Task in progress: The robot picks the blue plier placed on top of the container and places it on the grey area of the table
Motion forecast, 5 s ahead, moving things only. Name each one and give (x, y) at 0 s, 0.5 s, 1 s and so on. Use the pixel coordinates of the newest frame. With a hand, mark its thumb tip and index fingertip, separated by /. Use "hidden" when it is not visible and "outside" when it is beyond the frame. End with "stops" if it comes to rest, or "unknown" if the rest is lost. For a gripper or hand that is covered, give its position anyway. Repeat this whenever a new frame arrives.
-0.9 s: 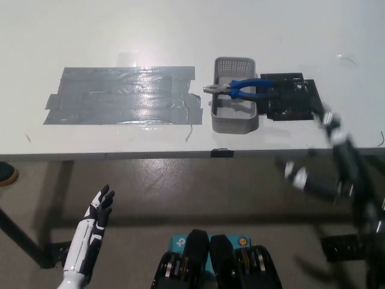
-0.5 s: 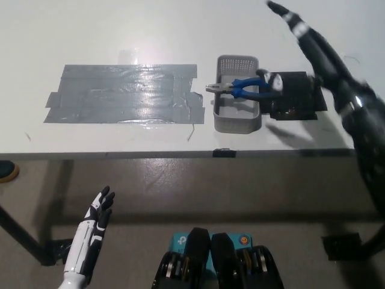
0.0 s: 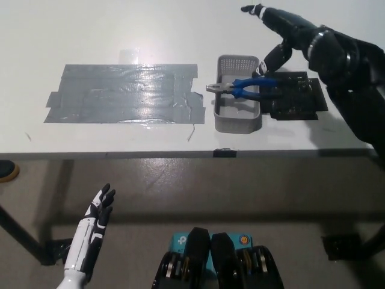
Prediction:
blue-handled pliers: (245, 89) (245, 89) (245, 89) (245, 89) (245, 89) (249, 90) (252, 90) (255, 76) (246, 28) (194, 51) (162, 78)
left robot hand: (111, 208)/(108, 184) (112, 203)/(109, 180) (112, 199)/(110, 176) (112, 196)/(109, 173) (112, 191)/(109, 168) (112, 188)/(109, 165) (113, 185)/(110, 162) (116, 185)/(112, 161) (119, 187)/(113, 161) (122, 187)/(116, 161) (127, 186)/(121, 161)
right robot hand: (253, 76)/(242, 9) (240, 90)/(227, 31) (236, 102)/(221, 50) (244, 109)/(231, 58) (244, 114)/(230, 69) (240, 110)/(233, 75) (239, 104)/(237, 79) (243, 85)/(242, 62) (232, 34)/(229, 16) (184, 56)/(178, 34) (152, 84)/(144, 61)

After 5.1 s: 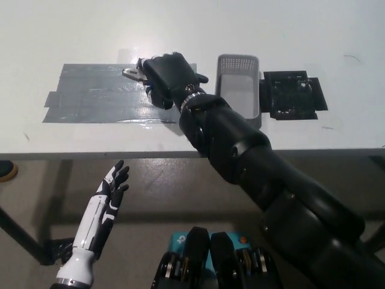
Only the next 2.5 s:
blue-handled pliers: (158, 83) (170, 115) stops
left robot hand: (128, 186)/(123, 161) (127, 181)/(125, 156) (129, 180)/(128, 155) (127, 181)/(126, 157) (127, 184)/(127, 160) (126, 185)/(125, 162)
right robot hand: (147, 89)/(138, 66) (154, 87)/(140, 46) (148, 72)/(136, 9) (180, 41)/(203, 1) (236, 125)/(273, 67) (267, 183)/(310, 112)

